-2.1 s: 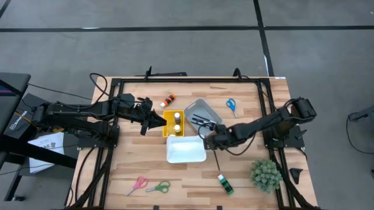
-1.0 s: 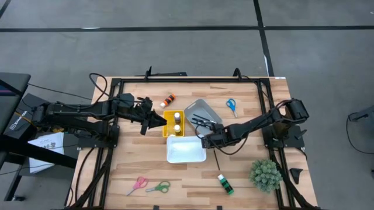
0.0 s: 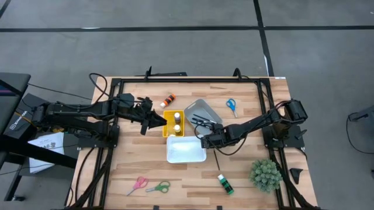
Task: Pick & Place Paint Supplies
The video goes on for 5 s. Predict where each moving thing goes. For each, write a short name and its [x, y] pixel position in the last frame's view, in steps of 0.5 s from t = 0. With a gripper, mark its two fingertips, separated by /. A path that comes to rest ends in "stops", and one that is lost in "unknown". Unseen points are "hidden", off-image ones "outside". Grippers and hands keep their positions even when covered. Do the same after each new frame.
thin black pencil: [216, 158] [219, 157] [221, 161] [222, 162] [219, 150] [216, 135] [217, 122] [214, 116] [211, 115] [209, 117] [209, 119]
robot's right gripper: [212, 146]/[216, 146] [215, 146]/[215, 146] [215, 146]/[215, 146] [216, 148]/[216, 148] [215, 135]/[215, 135] [211, 118]/[211, 118] [210, 105]/[210, 105] [206, 101]/[206, 101] [199, 105]/[199, 105] [198, 111]/[198, 111] [198, 111]/[198, 110]

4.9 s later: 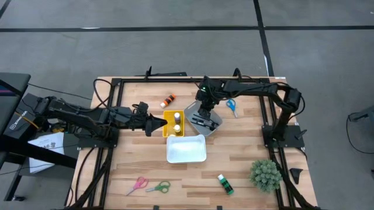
robot's left gripper: [167, 121]/[167, 122] [167, 121]/[167, 122] [167, 121]/[167, 123] [167, 122]/[167, 124] [164, 136]/[164, 138] [149, 171]/[149, 173] [136, 202]/[136, 204] [140, 191]/[140, 194] stops
robot's right gripper: [198, 112]/[198, 111] [201, 111]/[203, 107] [208, 120]/[210, 116] [207, 127]/[208, 123] [205, 120]/[207, 117] [206, 116]/[209, 113] [207, 113]/[209, 110] stops

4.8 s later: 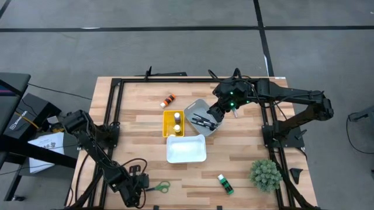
pink scissors: hidden hidden hidden hidden hidden hidden hidden [151, 163] [164, 150] [186, 146] [191, 150]
robot's left gripper: [142, 187]/[142, 191] [138, 187]/[137, 192] [139, 186]/[139, 190] [138, 186]/[138, 186] [141, 184]/[141, 184] [147, 179]/[147, 179] [150, 175]/[150, 175] [154, 166]/[154, 166] [163, 153]/[163, 153] [188, 150]/[188, 150] [193, 154]/[193, 154]
robot's right gripper: [207, 112]/[209, 109] [207, 112]/[209, 109] [207, 112]/[209, 109] [207, 112]/[209, 109] [206, 112]/[208, 109] [205, 111]/[207, 108] [206, 111]/[208, 107] [208, 108]/[210, 104] [207, 106]/[209, 103] [206, 105]/[207, 102] [209, 108]/[211, 104]

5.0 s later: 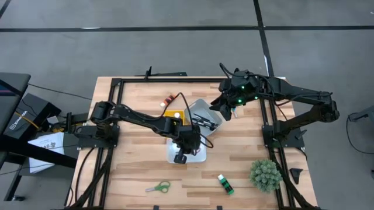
robot's left gripper: [193, 154]/[193, 154] [188, 154]/[188, 154] [187, 154]/[187, 154] [189, 152]/[189, 153] [189, 151]/[189, 153] [187, 149]/[187, 153] [170, 172]/[170, 176] [163, 182]/[164, 186] [160, 181]/[161, 184] stops

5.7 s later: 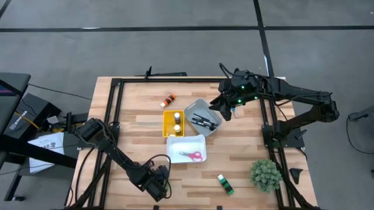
green scissors: hidden hidden hidden [163, 172] [175, 154] [184, 147] [189, 148] stops
robot's left gripper: [159, 181]/[160, 182] [160, 181]/[160, 181] [160, 182]/[160, 182] [164, 171]/[164, 171] [178, 147]/[178, 147] [189, 140]/[189, 140] [193, 144]/[193, 144] [192, 144]/[192, 144] [193, 144]/[193, 144] [191, 143]/[192, 144] [189, 137]/[190, 138]

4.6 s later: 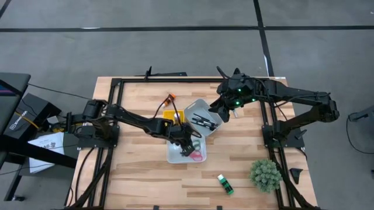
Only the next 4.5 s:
robot's left gripper: [190, 142]/[191, 144] [188, 136]/[189, 137] [164, 132]/[165, 136] [159, 135]/[160, 141] [159, 136]/[159, 142] [158, 141]/[157, 147] stops
robot's right gripper: [208, 110]/[210, 106] [210, 111]/[211, 107] [220, 126]/[224, 122] [222, 161]/[229, 156] [224, 191]/[232, 187] [227, 194]/[235, 190] [224, 192]/[233, 188] [224, 192]/[232, 188] [225, 194]/[231, 190] [217, 202]/[221, 196]

